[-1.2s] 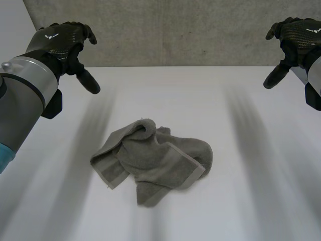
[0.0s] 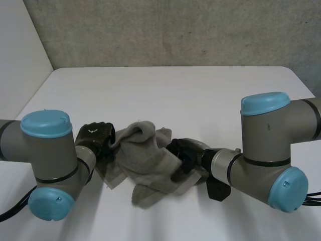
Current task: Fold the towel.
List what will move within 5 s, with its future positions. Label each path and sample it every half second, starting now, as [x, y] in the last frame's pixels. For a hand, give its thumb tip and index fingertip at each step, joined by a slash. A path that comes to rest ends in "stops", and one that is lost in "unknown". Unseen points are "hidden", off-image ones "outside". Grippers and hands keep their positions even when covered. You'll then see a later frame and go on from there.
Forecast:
gray towel: [152, 161] [157, 100] [162, 103] [162, 126] [162, 126] [161, 125] [161, 124] [165, 115] [170, 107] [166, 114] [161, 109]
left hand: [110, 157]/[112, 144] [101, 83]/[100, 73] [97, 91]/[97, 77] [97, 124]/[99, 112] [94, 126]/[95, 114] [92, 128]/[92, 116] [92, 128]/[93, 116] [76, 104]/[78, 92] [66, 72]/[67, 61] [88, 87]/[87, 78] [89, 104]/[90, 95]
right hand: [174, 179]/[170, 154] [191, 72]/[185, 57] [215, 111]/[204, 95] [215, 152]/[198, 129] [213, 163]/[199, 141] [212, 165]/[201, 146] [211, 153]/[202, 139] [235, 102]/[228, 90] [255, 42]/[249, 29] [232, 64]/[226, 53] [232, 97]/[224, 88]

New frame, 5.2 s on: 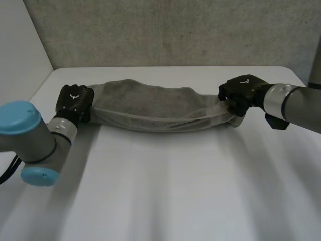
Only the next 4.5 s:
gray towel: [159, 106] [158, 111] [161, 110] [161, 124] [161, 131] [161, 129] [161, 130] [160, 131] [190, 135] [208, 137]
left hand: [89, 110]/[91, 101] [92, 125]/[93, 115] [68, 114]/[71, 106] [61, 114]/[63, 105] [68, 110]/[69, 101] [83, 109]/[84, 96] [81, 121]/[80, 97] [78, 133]/[76, 98] [78, 133]/[74, 97] [77, 133]/[73, 96]
right hand: [232, 110]/[224, 101] [256, 118]/[250, 107] [261, 119]/[254, 107] [263, 121]/[256, 109] [257, 118]/[250, 107] [247, 120]/[240, 106] [251, 137]/[241, 115] [254, 155]/[242, 124] [294, 136]/[288, 113] [318, 125]/[315, 107]

